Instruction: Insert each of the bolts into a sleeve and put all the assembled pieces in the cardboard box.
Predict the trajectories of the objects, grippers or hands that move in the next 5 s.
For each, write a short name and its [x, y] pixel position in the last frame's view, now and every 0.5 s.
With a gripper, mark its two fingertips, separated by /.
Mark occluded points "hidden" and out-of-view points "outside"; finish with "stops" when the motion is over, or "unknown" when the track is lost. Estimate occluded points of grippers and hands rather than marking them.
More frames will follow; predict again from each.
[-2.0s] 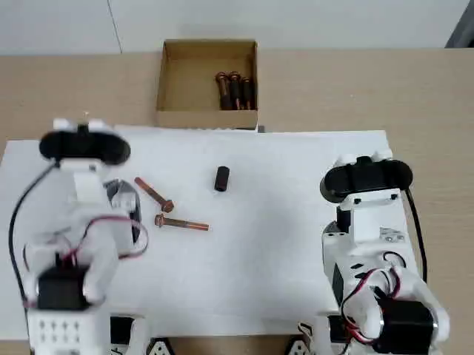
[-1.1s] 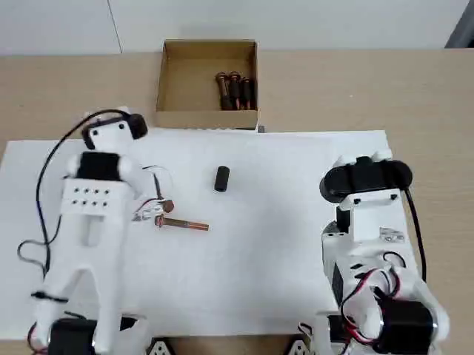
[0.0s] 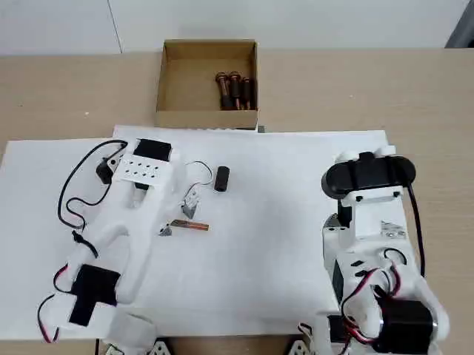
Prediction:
copper bolt: [181, 223] [182, 224] [183, 225] [188, 229] [193, 234] [196, 237] [196, 237] [195, 236] [190, 224] [191, 210] [177, 192]
white paper sheet: [216, 223] [216, 223] [216, 223] [216, 223] [216, 223] [216, 223] [216, 223] [214, 224] [205, 228] [199, 231] [199, 231]
left gripper: [162, 235]/[190, 219] [159, 235]/[183, 220] [156, 234]/[175, 222] [162, 237]/[182, 226] [167, 240]/[190, 229] [171, 243]/[201, 228] [174, 244]/[206, 227] [177, 242]/[207, 227] [180, 229]/[199, 221] [185, 215]/[196, 213] [172, 195]/[183, 197]

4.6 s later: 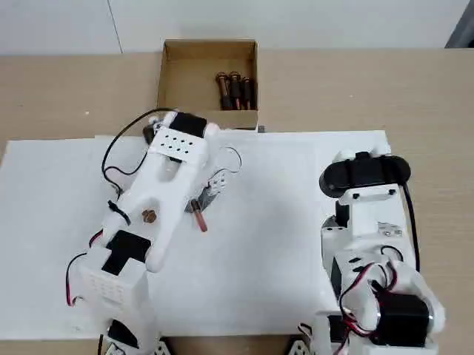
copper bolt: [195, 206] [173, 188] [156, 173] [157, 174] [159, 182] [160, 186] [161, 187] hidden hidden [167, 152] hidden
black sleeve: [343, 216] [343, 216] [343, 216] [343, 216] [343, 216] [343, 216] [343, 216] [344, 216] [346, 217] [343, 212] [318, 207]
left gripper: [188, 212]/[199, 210] [168, 191]/[179, 193] [151, 173]/[161, 180] [150, 173]/[158, 182] [151, 173]/[160, 184] [155, 175]/[164, 186] [160, 179]/[169, 188] [164, 164]/[173, 172] [166, 146]/[176, 153] [160, 160]/[173, 163] [156, 189]/[169, 191]
right gripper: [334, 217]/[352, 217] [334, 217]/[352, 217] [334, 217]/[352, 217] [334, 217]/[352, 217] [334, 217]/[352, 217] [334, 217]/[352, 217] [334, 217]/[352, 217] [335, 217]/[353, 216] [337, 217]/[354, 216] [334, 212]/[352, 211] [309, 206]/[327, 204]

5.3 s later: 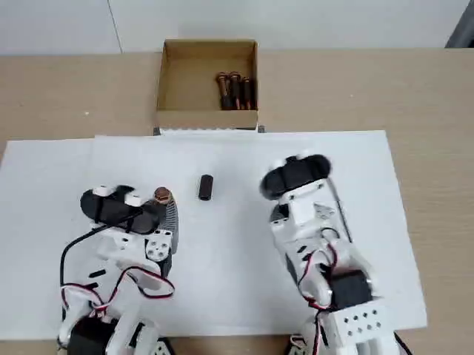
copper bolt: [165, 209] [173, 200] [176, 189] [184, 189] [188, 191] [198, 205] [208, 219] [215, 223] [221, 220] [222, 226] [245, 207]
black sleeve: [285, 212] hidden hidden hidden hidden hidden hidden hidden [220, 219] [221, 223] [244, 206]
left gripper: [158, 199]/[171, 199] [155, 189]/[171, 184] [156, 180]/[173, 172] [164, 182]/[183, 174] [168, 183]/[187, 175] [180, 195]/[199, 189] [192, 207]/[212, 204] [195, 211]/[223, 212] [192, 208]/[233, 215] [180, 195]/[221, 201] [127, 186]/[136, 187]
right gripper: [277, 210]/[294, 207] [233, 229]/[247, 219] [218, 237]/[232, 226] [213, 237]/[226, 226] [213, 237]/[227, 225] [213, 233]/[225, 220] [213, 230]/[224, 216] [213, 227]/[224, 210] [214, 223]/[224, 203] [214, 226]/[226, 209] [237, 212]/[252, 198]

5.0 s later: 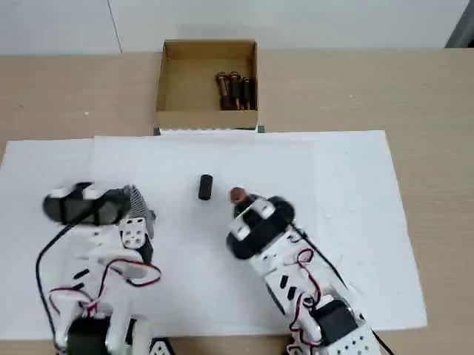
copper bolt: [245, 207] [237, 156] [229, 105] hidden hidden hidden hidden [213, 84] stops
black sleeve: [244, 206] [238, 158] [233, 109] [217, 77] [214, 82] hidden hidden [207, 81] stops
left gripper: [127, 186]/[136, 187] [133, 192]/[141, 194] [138, 198]/[147, 200] stops
right gripper: [237, 212]/[252, 198] [231, 162]/[246, 152] [225, 113]/[241, 106] [211, 82]/[225, 75] [207, 88]/[219, 76] [205, 91]/[218, 67] [205, 88]/[221, 69] [225, 91]/[236, 78] [253, 122]/[266, 114] [259, 163]/[280, 158] [233, 178]/[257, 173]

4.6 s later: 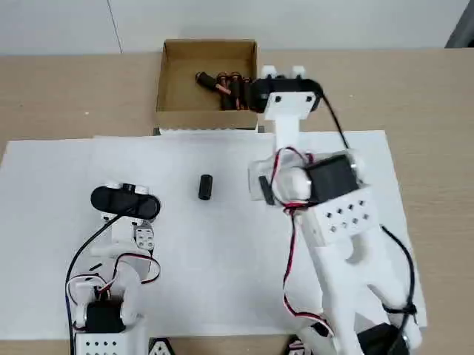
black sleeve: [205, 187] [205, 187] [205, 187] [205, 187] hidden hidden hidden hidden [296, 199] [308, 213] [321, 226]
left gripper: [140, 200]/[149, 202] [140, 200]/[149, 202] [140, 200]/[149, 202] [140, 200]/[149, 202] [140, 200]/[149, 202] [140, 200]/[149, 202] [140, 200]/[149, 202] [126, 202]/[135, 203] [116, 204]/[124, 205] [116, 210]/[125, 210] [116, 215]/[125, 214]
right gripper: [259, 172]/[281, 167] [227, 179]/[250, 175] [194, 187]/[219, 183] [194, 187]/[216, 185] [196, 190]/[214, 188] [193, 176]/[211, 175] [190, 163]/[207, 161] [243, 182]/[261, 181] [287, 201]/[306, 201] [299, 215]/[318, 216] [311, 229]/[330, 232]

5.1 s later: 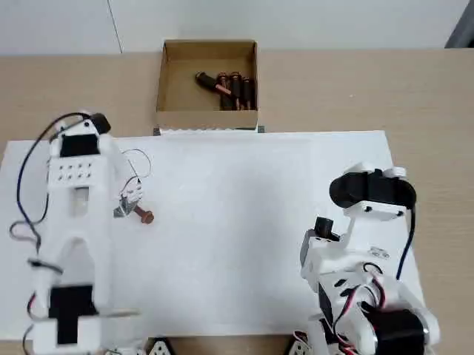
copper bolt: [133, 206] [133, 206] [133, 206] [130, 206] [127, 194] [126, 189] [126, 195] [126, 200] stops
left gripper: [116, 216]/[125, 215] [122, 216]/[137, 212] [127, 215]/[144, 211] [127, 214]/[137, 210] [127, 200]/[135, 194] [124, 190]/[137, 182] [119, 188]/[142, 179] [113, 186]/[147, 176] [113, 187]/[134, 190] [113, 189]/[121, 203] [129, 188]/[136, 208]

